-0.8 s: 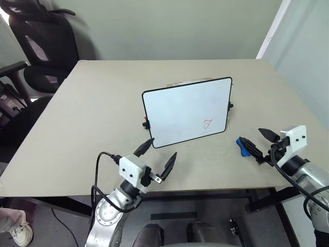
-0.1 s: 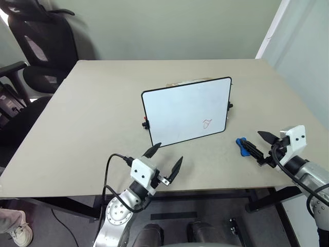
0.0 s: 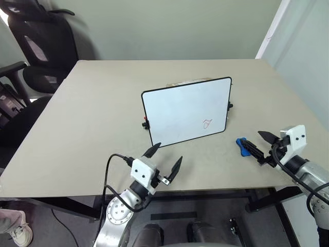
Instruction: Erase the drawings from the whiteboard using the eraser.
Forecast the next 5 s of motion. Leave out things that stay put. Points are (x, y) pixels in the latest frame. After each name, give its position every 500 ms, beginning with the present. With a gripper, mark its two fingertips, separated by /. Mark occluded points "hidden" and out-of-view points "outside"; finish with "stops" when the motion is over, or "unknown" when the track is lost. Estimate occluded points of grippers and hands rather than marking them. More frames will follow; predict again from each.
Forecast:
blue bone-shaped eraser: (243, 147) (243, 147) (244, 146) (244, 144) (236, 135) (222, 131) (209, 127) (200, 126) (195, 133) (199, 121) (198, 121)
left gripper: (161, 143)/(182, 156) (163, 144)/(185, 157) (162, 144)/(183, 157) (161, 145)/(182, 157) (159, 145)/(180, 157) (157, 143)/(178, 155) (155, 142)/(177, 154) (155, 141)/(176, 153) (154, 143)/(176, 154) (153, 141)/(175, 153) (153, 140)/(174, 152)
right gripper: (240, 139)/(258, 131) (241, 138)/(257, 136) (241, 140)/(253, 137) (241, 142)/(250, 139) (232, 135)/(238, 132) (219, 131)/(225, 128) (206, 127)/(211, 124) (197, 126)/(202, 124) (192, 133)/(197, 130) (195, 121)/(201, 118) (195, 121)/(200, 118)

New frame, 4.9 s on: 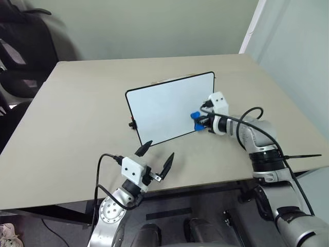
blue bone-shaped eraser: (197, 121) (201, 120) (202, 124) (201, 127) (203, 119) (201, 123) (198, 124) (201, 121) (199, 125) (200, 120) (207, 116)
right gripper: (194, 121)/(199, 118) (198, 120)/(203, 118) (199, 123)/(204, 121) (197, 126)/(203, 124) (200, 119)/(205, 116) (198, 123)/(203, 120) (195, 124)/(200, 121) (197, 121)/(203, 119) (195, 125)/(201, 122) (197, 120)/(202, 118) (203, 115)/(209, 113)

